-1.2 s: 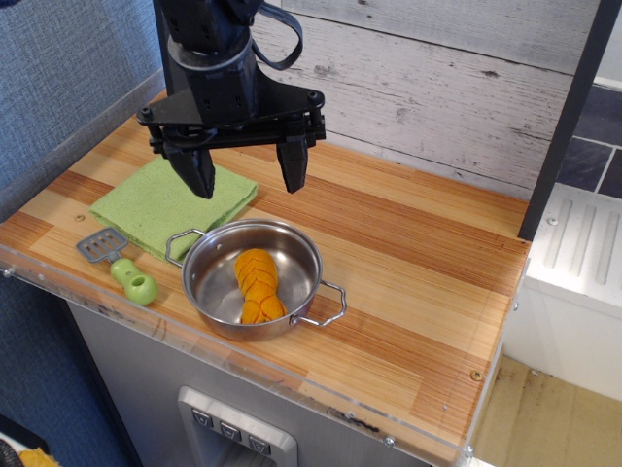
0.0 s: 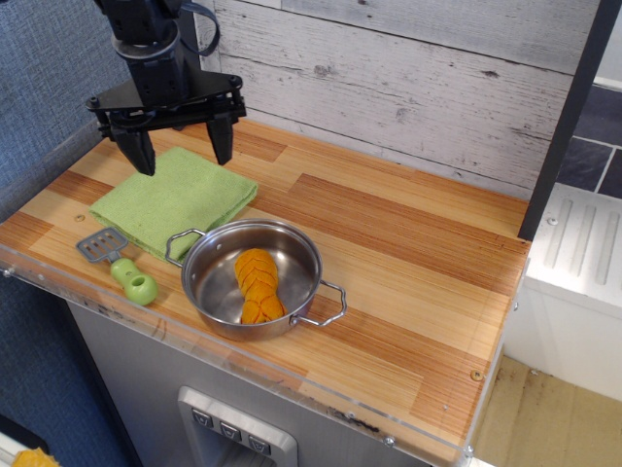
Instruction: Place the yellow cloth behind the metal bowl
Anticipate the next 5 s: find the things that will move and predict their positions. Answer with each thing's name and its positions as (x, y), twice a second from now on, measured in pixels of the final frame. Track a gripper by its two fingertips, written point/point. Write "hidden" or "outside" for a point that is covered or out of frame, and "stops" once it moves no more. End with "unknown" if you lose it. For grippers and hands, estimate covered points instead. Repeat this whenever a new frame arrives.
yellow-green folded cloth: (174, 202) (174, 202) (174, 202) (182, 198) (194, 191) (278, 197) (355, 209) (414, 228) (427, 234) (411, 243) (408, 245)
black robot gripper: (150, 175)/(224, 163) (155, 190)/(226, 180) (160, 205)/(228, 197) (171, 207)/(235, 199) (185, 201)/(247, 191) (266, 204)/(329, 198) (341, 214)/(407, 213) (397, 233)/(467, 236) (409, 238)/(480, 242) (393, 244)/(466, 246) (389, 221)/(467, 218)

